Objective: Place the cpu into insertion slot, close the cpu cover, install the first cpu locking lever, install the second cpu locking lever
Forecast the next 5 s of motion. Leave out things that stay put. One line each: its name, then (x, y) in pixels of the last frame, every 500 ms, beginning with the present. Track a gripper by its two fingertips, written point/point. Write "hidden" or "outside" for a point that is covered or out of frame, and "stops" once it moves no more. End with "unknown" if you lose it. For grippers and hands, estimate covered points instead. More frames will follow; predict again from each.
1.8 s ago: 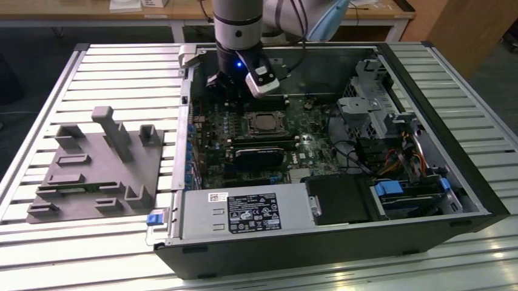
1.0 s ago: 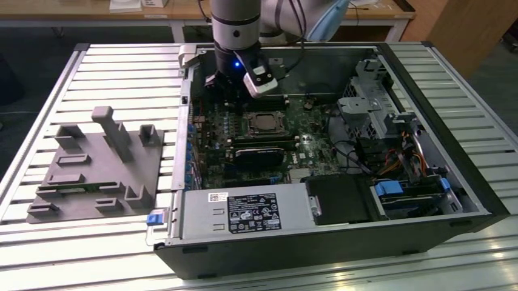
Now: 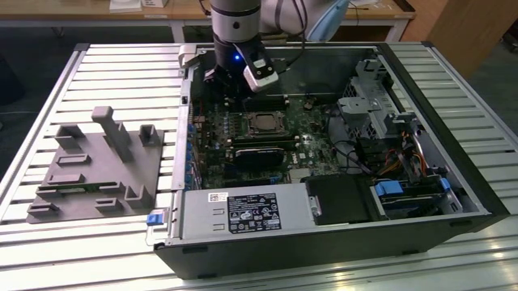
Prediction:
first metal CPU locking lever: (241, 104) (243, 104) (243, 103) (244, 103) (244, 103) (244, 103) (245, 103) (247, 102) (254, 104) (261, 107) (261, 107)
gripper: (240, 115)/(240, 115) (239, 112)/(239, 112) (236, 109)/(236, 109) (235, 105)/(234, 105) (234, 100)/(233, 100) (234, 100)/(233, 100) (237, 100)/(236, 100) (241, 99)/(241, 99) (247, 99)/(247, 99) (253, 99)/(253, 99) (256, 99)/(256, 99)

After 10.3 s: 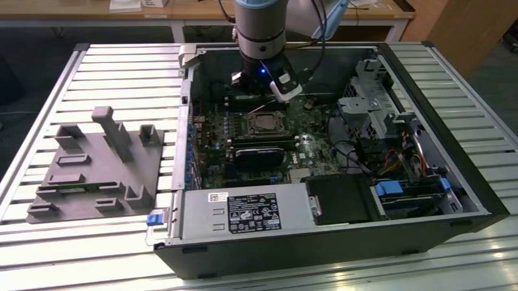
second metal CPU locking lever: (280, 122) (280, 122) (280, 122) (280, 122) (280, 122) (280, 122) (280, 122) (274, 124) (268, 127) stops

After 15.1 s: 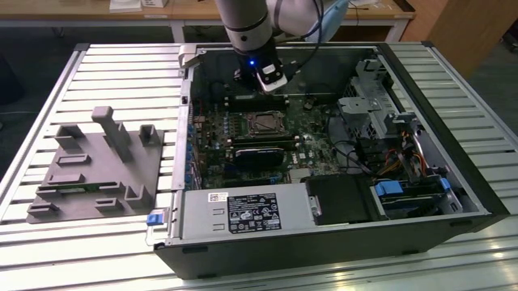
gripper: (270, 104)/(270, 104) (268, 105)/(268, 105) (265, 106)/(265, 106) (264, 108)/(264, 108) (264, 108)/(264, 108) (265, 110)/(265, 110) (265, 113)/(265, 113) (266, 117)/(266, 117) (267, 121)/(267, 121) stops

